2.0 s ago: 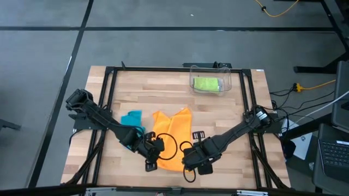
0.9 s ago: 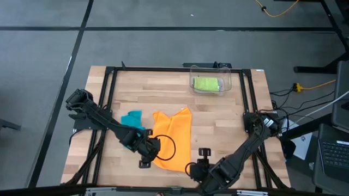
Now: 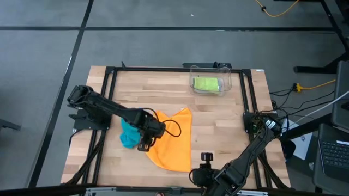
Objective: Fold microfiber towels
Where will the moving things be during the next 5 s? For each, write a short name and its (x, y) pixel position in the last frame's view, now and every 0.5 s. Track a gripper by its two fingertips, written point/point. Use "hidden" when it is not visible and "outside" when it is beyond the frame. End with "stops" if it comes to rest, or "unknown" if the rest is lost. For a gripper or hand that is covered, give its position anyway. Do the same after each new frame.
robot's left gripper: (151, 138)/(150, 143) (150, 140)/(147, 146) (149, 137)/(148, 141) (148, 148)/(147, 153) (149, 149)/(148, 154) (149, 145)/(149, 150) (146, 154)/(145, 159) (148, 146)/(149, 151) (148, 149)/(148, 154) (151, 147)/(151, 152) (150, 155)/(149, 160)

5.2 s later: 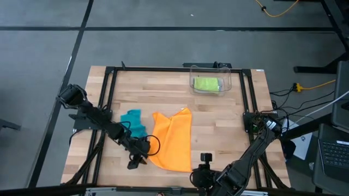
robot's left gripper: (148, 159)/(146, 164) (139, 158)/(138, 163) (143, 161)/(141, 167) (132, 162)/(131, 168) (138, 161)/(137, 166) (136, 164)/(134, 169) (138, 160)/(136, 166) (135, 160)/(133, 166) (139, 157)/(137, 162) (137, 158)/(135, 164) (135, 162)/(135, 163)

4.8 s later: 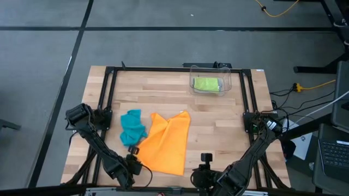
orange microfiber towel: (165, 145) (165, 145) (165, 145) (165, 145) (165, 145) (165, 145) (165, 145) (166, 143) (170, 141) (174, 144) (177, 134)
robot's left gripper: (136, 161)/(135, 163) (135, 162)/(135, 162) (136, 162)/(136, 162) (137, 162)/(137, 162) (138, 162)/(138, 162) (138, 162)/(138, 162) (138, 162)/(138, 162) (139, 161)/(139, 161) (154, 158)/(154, 158) (159, 153)/(159, 153) (153, 121)/(153, 121)
robot's right gripper: (193, 175)/(193, 170) (193, 177)/(193, 173) (186, 174)/(186, 170) (183, 180)/(182, 176) (182, 177)/(181, 173) (181, 175)/(181, 171) (181, 172)/(181, 172) (184, 168)/(184, 168) (189, 157)/(189, 157) (194, 154)/(194, 154) (205, 128)/(205, 128)

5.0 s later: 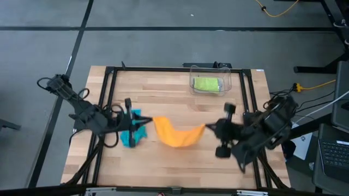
orange microfiber towel: (177, 134) (179, 100) (176, 105) (175, 119) (177, 137) (176, 142) (175, 138) (174, 135) stops
robot's left gripper: (153, 121)/(153, 121) (149, 87)/(149, 87) (151, 96)/(151, 96) (157, 136)/(157, 136) (162, 170)/(162, 170) (160, 178)/(160, 178) (164, 161)/(164, 161) (161, 139)/(161, 139) (156, 128)/(156, 128) (150, 124)/(150, 124) (149, 119)/(150, 122)
robot's right gripper: (205, 128)/(205, 128) (209, 91)/(209, 91) (203, 99)/(203, 99) (209, 129)/(209, 129) (202, 167)/(202, 167) (203, 166)/(203, 166) (195, 143)/(195, 143) (193, 126)/(193, 126) (193, 117)/(193, 117) (193, 115)/(194, 115) (193, 116)/(194, 112)

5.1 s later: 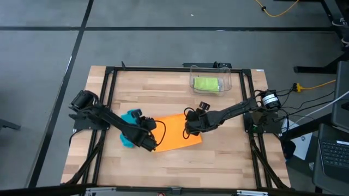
orange microfiber towel: (173, 132) (173, 132) (173, 132) (173, 131) (182, 128) (184, 128) (185, 128) (192, 131) stops
robot's left gripper: (147, 118)/(149, 120) (146, 127)/(148, 130) (150, 147)/(151, 150) (150, 148)/(151, 151) (150, 148)/(151, 150) (150, 148)/(151, 150) (150, 148)/(151, 151) (151, 148)/(152, 150) (161, 154)/(162, 157) (177, 153)/(177, 156) (178, 153)/(177, 159)
robot's right gripper: (193, 117)/(195, 112) (192, 121)/(194, 118) (190, 134)/(192, 131) (191, 141)/(193, 138) (201, 125)/(203, 122) (174, 144)/(176, 140) (171, 149)/(172, 146) (196, 159)/(196, 155) (204, 165)/(205, 161) (207, 166)/(209, 162) (206, 161)/(208, 157)

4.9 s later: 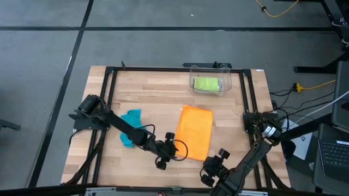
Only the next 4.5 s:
orange microfiber towel: (194, 133) (194, 133) (194, 133) (194, 133) (194, 133) (194, 133) (193, 133) (190, 138) (186, 149) (185, 148)
robot's left gripper: (178, 151)/(177, 157) (180, 151)/(178, 156) (178, 149)/(176, 155) (177, 146)/(176, 151) (177, 147)/(176, 152) (178, 148)/(177, 153) (176, 149)/(176, 150) (175, 152)/(175, 152) (169, 168)/(169, 168) (172, 165)/(172, 165)
robot's right gripper: (206, 161)/(209, 157) (205, 163)/(209, 156) (203, 166)/(206, 157) (201, 167)/(203, 158) (200, 165)/(203, 156) (200, 164)/(202, 156) (201, 160)/(202, 158) (200, 163)/(200, 163) (194, 176)/(194, 176) (194, 170)/(194, 170)

